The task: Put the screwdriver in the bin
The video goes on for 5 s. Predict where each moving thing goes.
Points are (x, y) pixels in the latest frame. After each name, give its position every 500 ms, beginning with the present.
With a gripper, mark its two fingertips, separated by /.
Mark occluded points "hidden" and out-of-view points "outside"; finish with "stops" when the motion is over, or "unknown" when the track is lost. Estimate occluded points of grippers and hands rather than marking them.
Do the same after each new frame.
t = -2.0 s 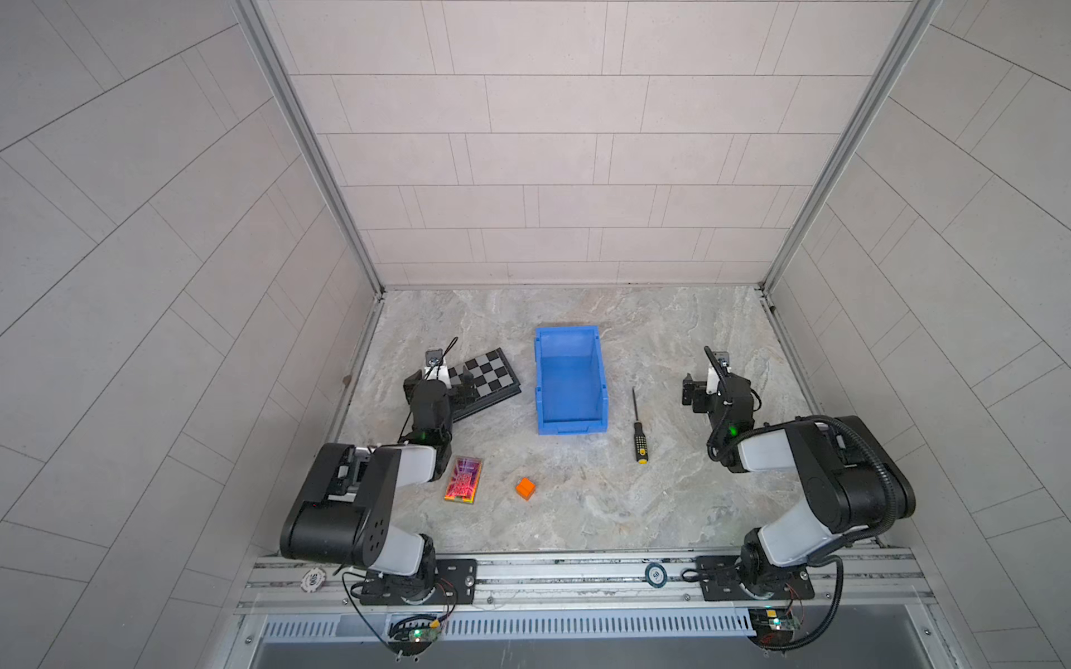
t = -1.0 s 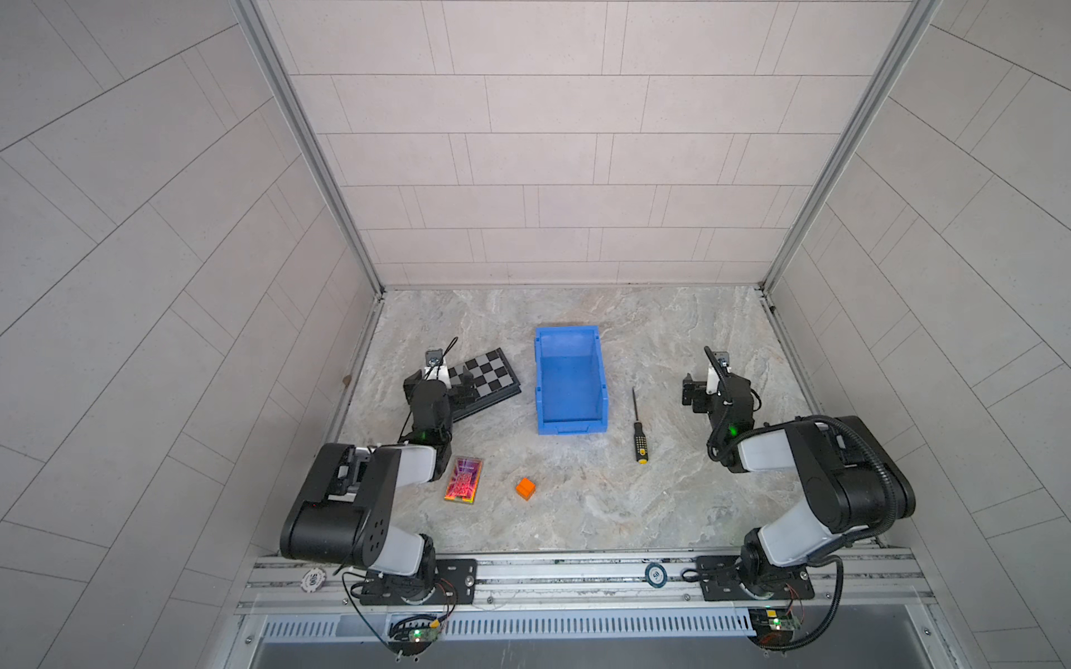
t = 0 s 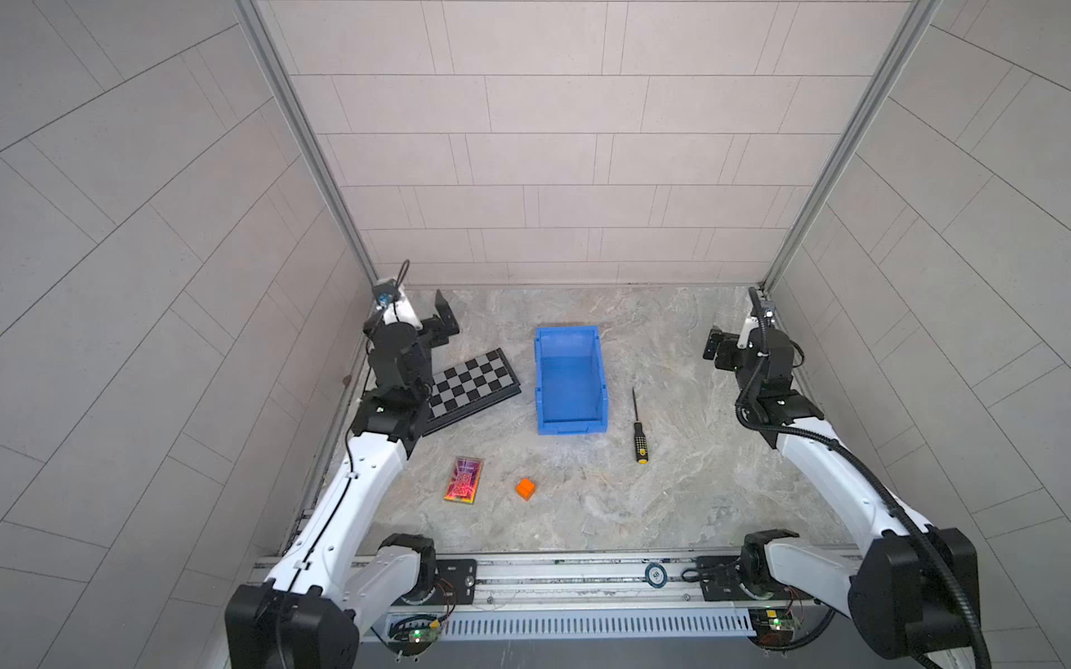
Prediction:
left gripper: (375, 301)/(438, 291) (417, 311)/(475, 309) (432, 321)/(490, 319) (430, 321)/(487, 319) stops
right gripper: (711, 331)/(770, 336) (663, 385)/(720, 385) (637, 429)/(674, 429) (633, 435)/(658, 435) (631, 437)/(652, 436) (633, 438)/(649, 436) (634, 437)/(647, 435) (637, 411)/(649, 409) (605, 395)/(617, 392) (575, 386)/(587, 381) (562, 395)/(574, 389)

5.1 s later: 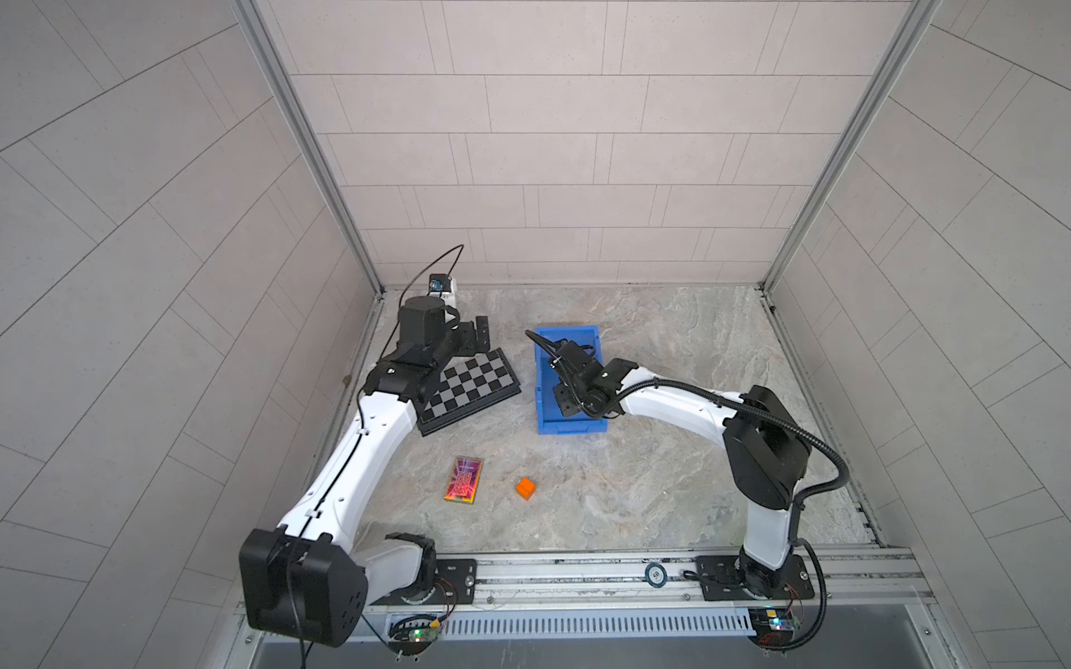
left gripper: (423, 319)/(482, 316) (423, 319)/(482, 316) (423, 319)/(482, 316) (423, 319)/(482, 316) (423, 319)/(482, 316) (423, 319)/(481, 316) (422, 319)/(480, 316) (415, 323)/(474, 320) (397, 337)/(459, 331) (383, 370)/(445, 359) (403, 389)/(458, 380)
right gripper: (561, 396)/(572, 390) (559, 401)/(571, 395) (561, 405)/(572, 398) (559, 406)/(574, 399) (555, 403)/(579, 393) (563, 386)/(592, 376) (584, 360)/(613, 352) (638, 353)/(673, 350) (688, 351)/(731, 353) (698, 353)/(749, 357) (697, 366)/(748, 368)

